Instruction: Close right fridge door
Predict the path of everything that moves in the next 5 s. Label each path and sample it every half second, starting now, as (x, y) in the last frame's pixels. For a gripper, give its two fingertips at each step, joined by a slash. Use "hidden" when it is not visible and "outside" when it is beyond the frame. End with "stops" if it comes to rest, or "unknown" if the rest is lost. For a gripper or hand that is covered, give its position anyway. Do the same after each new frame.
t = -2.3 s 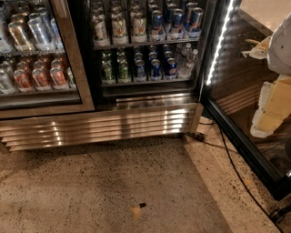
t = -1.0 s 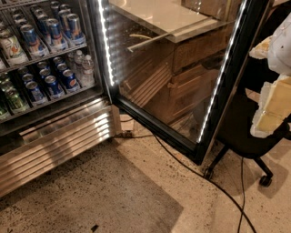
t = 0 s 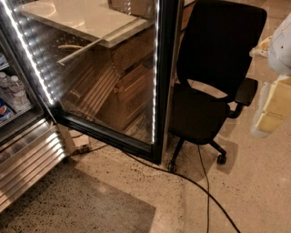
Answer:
steel-framed glass fridge door: (104, 69) (123, 74) (130, 75) stops
robot gripper: (251, 54)/(255, 134) (250, 54)/(255, 134) (250, 54)/(255, 134) (246, 71)/(247, 119) (244, 83)/(244, 105) (244, 91)/(244, 97) (241, 94)/(241, 99) (233, 102)/(234, 107) (225, 117)/(227, 121) (221, 125)/(224, 129) (221, 123)/(223, 127)

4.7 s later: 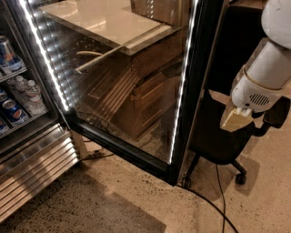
steel-framed glass fridge door: (130, 75) (130, 75) (130, 75) (130, 75) (130, 75) (165, 84) (207, 89) (216, 89) (208, 84) (220, 83) (232, 81)
robot gripper: (221, 125)/(224, 129) (220, 122)/(223, 127) (220, 120)/(223, 125) (219, 116)/(221, 121) (214, 105)/(217, 110) stops

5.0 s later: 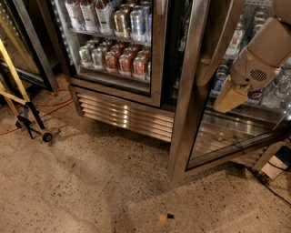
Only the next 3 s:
steel-framed glass fridge door: (232, 81) (231, 83) (233, 86) (234, 89) (236, 91) (238, 94) (238, 94)

